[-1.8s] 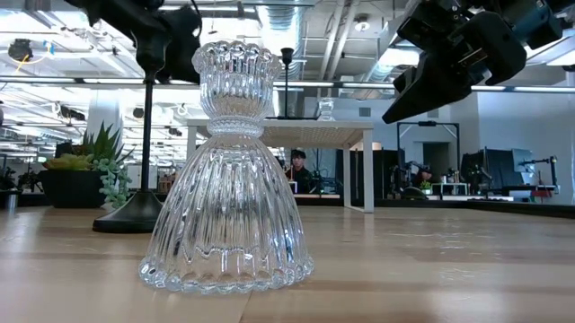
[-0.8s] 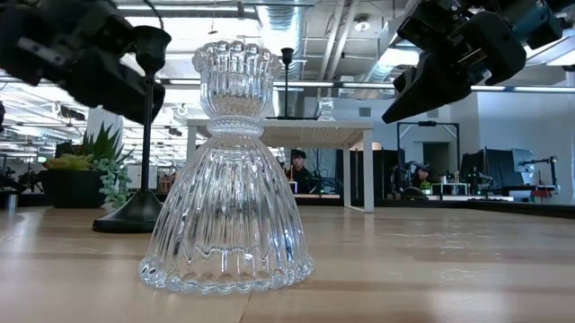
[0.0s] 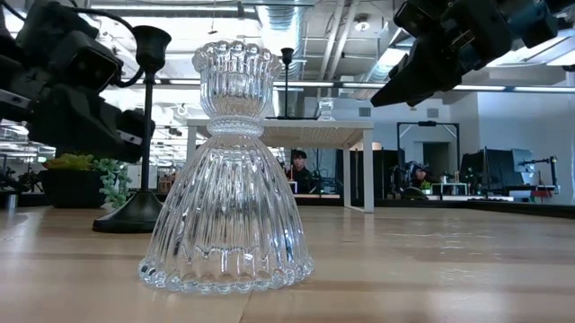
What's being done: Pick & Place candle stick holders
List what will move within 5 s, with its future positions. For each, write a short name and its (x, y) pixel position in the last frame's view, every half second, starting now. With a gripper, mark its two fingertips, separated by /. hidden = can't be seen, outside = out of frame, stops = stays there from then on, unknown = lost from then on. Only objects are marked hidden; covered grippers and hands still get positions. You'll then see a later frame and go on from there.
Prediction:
black metal candlestick holder: (146, 133) (146, 133) (146, 133) (146, 133) (146, 133) (146, 133) (174, 135) (198, 94) (245, 71) (271, 60) (282, 59)
robot's left gripper: (117, 148)/(117, 148) (145, 168)/(142, 167) (130, 164)/(109, 156) (149, 177)/(109, 164) (168, 204)/(134, 195) (161, 197)/(147, 194) (177, 176)/(175, 175) (208, 125)/(207, 124) (263, 79)/(263, 78) (287, 86)/(287, 85) (305, 94)/(305, 93)
robot's right gripper: (373, 103)/(373, 103) (372, 102)/(372, 102) (372, 102)/(372, 102) (372, 101)/(372, 101) (372, 100)/(372, 100) (372, 101)/(372, 101) (372, 102)/(372, 102) (367, 87)/(367, 87) (345, 62)/(345, 62) (328, 44)/(326, 52) (287, 49)/(287, 60)

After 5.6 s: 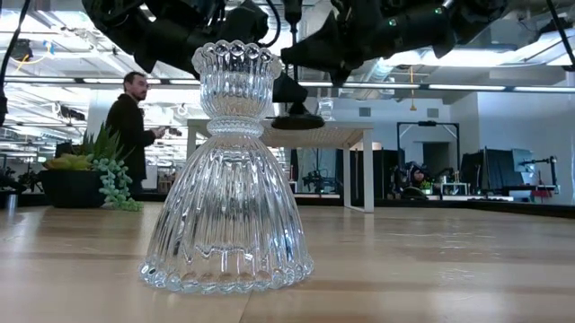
black metal candlestick holder: (296, 57) (311, 56) (305, 49) (285, 57) (282, 75) (283, 84) stops
robot's left gripper: (304, 94)/(305, 92) (265, 94)/(264, 93) (219, 70)/(219, 70) (203, 59)/(203, 59) stops
robot's right gripper: (283, 59)/(283, 60) (297, 56)/(297, 56) (299, 45)/(299, 45) (274, 60)/(274, 60) (273, 78)/(273, 78) (276, 84)/(276, 84) (274, 83)/(274, 83) (273, 83)/(275, 85) (280, 71)/(281, 74) (295, 40)/(296, 44) (305, 59)/(305, 60)

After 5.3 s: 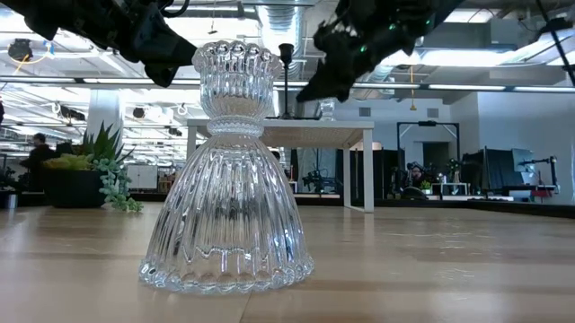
robot's right gripper: (298, 98)/(298, 98) (302, 111)/(302, 111) (301, 118)/(301, 118) (300, 117)/(300, 117) (298, 114)/(298, 114) (295, 109)/(295, 109) (291, 101)/(291, 101) (286, 93)/(286, 93) (286, 95)/(286, 95) (290, 92)/(290, 92) (318, 66)/(318, 66)

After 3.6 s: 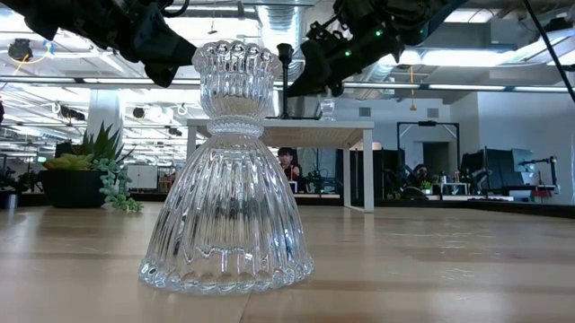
robot's left gripper: (203, 60)/(203, 59) (203, 60)/(203, 59) (203, 60)/(203, 59) (203, 59)/(203, 59) (203, 59)/(203, 59) (203, 61)/(203, 60) (203, 61)/(203, 61) (205, 87)/(205, 87) (199, 82)/(199, 81) stops
robot's right gripper: (286, 94)/(286, 94) (287, 97)/(287, 97) (289, 82)/(289, 82) (324, 64)/(324, 64) (373, 81)/(373, 81) (393, 100)/(393, 100) (430, 102)/(430, 102) (429, 108)/(429, 108) (408, 125)/(408, 125) (340, 134)/(340, 134) (306, 161)/(303, 162)

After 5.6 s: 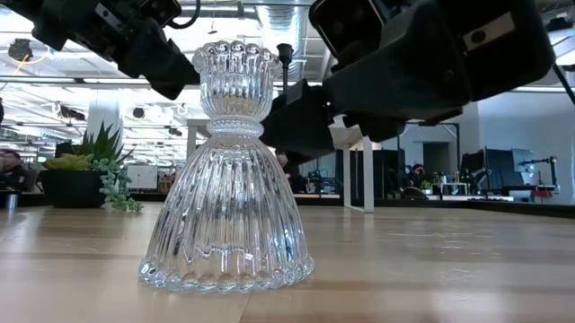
ribbed clear glass candlestick holder: (230, 170) (230, 170) (230, 170) (252, 171) (288, 174) (320, 178) (339, 181) stops
robot's left gripper: (201, 79)/(200, 78) (152, 52)/(151, 52) (90, 83)/(89, 82) (135, 61)/(134, 61) (290, 144)/(290, 144) (338, 156)/(338, 156) (348, 172)/(348, 172) (328, 163)/(328, 163) (223, 120)/(223, 120) (219, 119)/(218, 119) (219, 119)/(218, 119)
robot's right gripper: (332, 94)/(265, 132) (307, 151)/(286, 164) (284, 189)/(284, 190) (271, 191)/(271, 191) (277, 204)/(277, 204) (316, 175)/(316, 175) (354, 146)/(354, 146) (405, 192)/(405, 192) (389, 178)/(389, 178) (396, 162)/(396, 162) (373, 158)/(365, 163)

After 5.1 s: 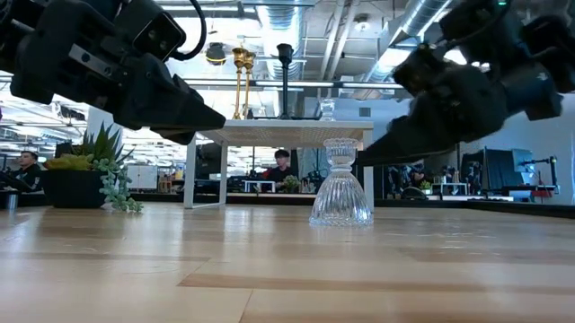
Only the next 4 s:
ribbed clear glass candlestick holder: (341, 183) (341, 183) (341, 172) (342, 118) (344, 63) (338, 42) (327, 80) (326, 95) (331, 98)
robot's right gripper: (365, 158)/(357, 164) (323, 190)/(321, 192) (310, 189)/(310, 191) (319, 165)/(318, 168) (331, 59)/(331, 68) (313, 29)/(315, 37) (303, 75)/(306, 81) (306, 93)/(310, 98) (312, 103)/(317, 107)

